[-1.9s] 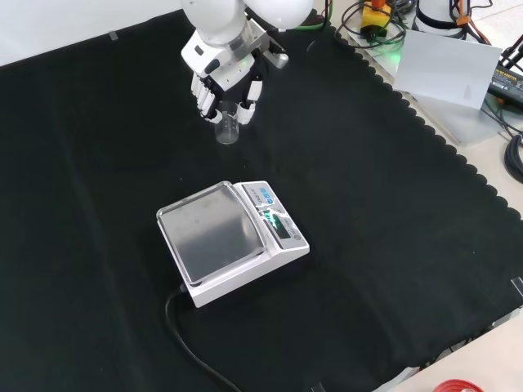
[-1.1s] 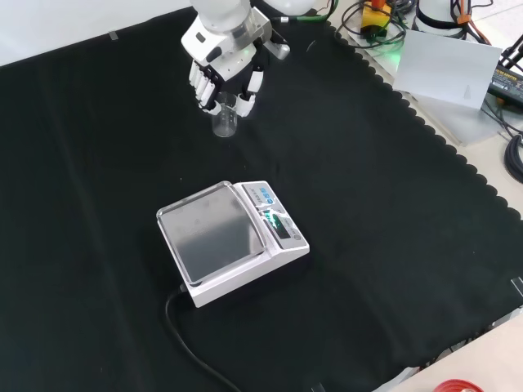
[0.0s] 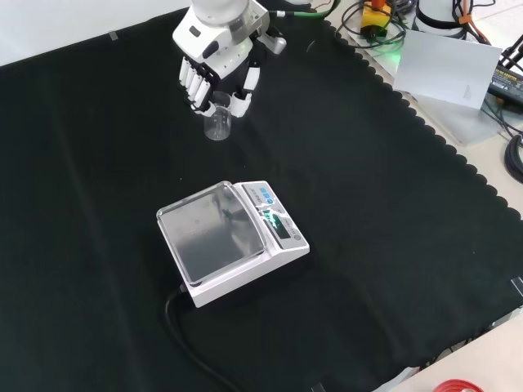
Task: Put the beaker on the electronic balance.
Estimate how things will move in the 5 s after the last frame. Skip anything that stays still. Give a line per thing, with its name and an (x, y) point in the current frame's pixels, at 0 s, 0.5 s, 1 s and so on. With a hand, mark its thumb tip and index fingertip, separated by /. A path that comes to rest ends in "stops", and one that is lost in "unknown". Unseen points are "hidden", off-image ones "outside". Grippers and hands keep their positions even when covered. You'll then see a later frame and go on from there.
clear glass beaker: (217, 116) (221, 130) (221, 138) (222, 148) (226, 165) (224, 182) (220, 194) (213, 199) stops
white five-fingered robot hand: (235, 113)/(211, 113) (240, 127)/(217, 129) (240, 135)/(217, 137) (242, 145)/(218, 148) (245, 162)/(221, 167) (243, 179)/(219, 185) (237, 190)/(212, 197) (229, 194)/(203, 201) (230, 199)/(205, 206) stops

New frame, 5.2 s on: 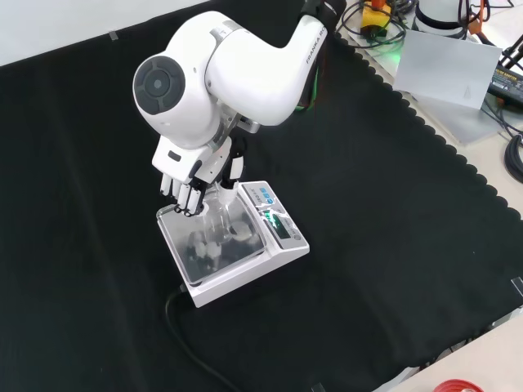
white five-fingered robot hand: (226, 201)/(203, 210) (226, 200)/(203, 207) (226, 199)/(203, 205) (229, 202)/(206, 207) (231, 208)/(210, 214) (230, 210)/(209, 216) (230, 210)/(207, 218) (234, 204)/(205, 216) (246, 187)/(207, 203) (257, 171)/(210, 190) (266, 135)/(215, 151)

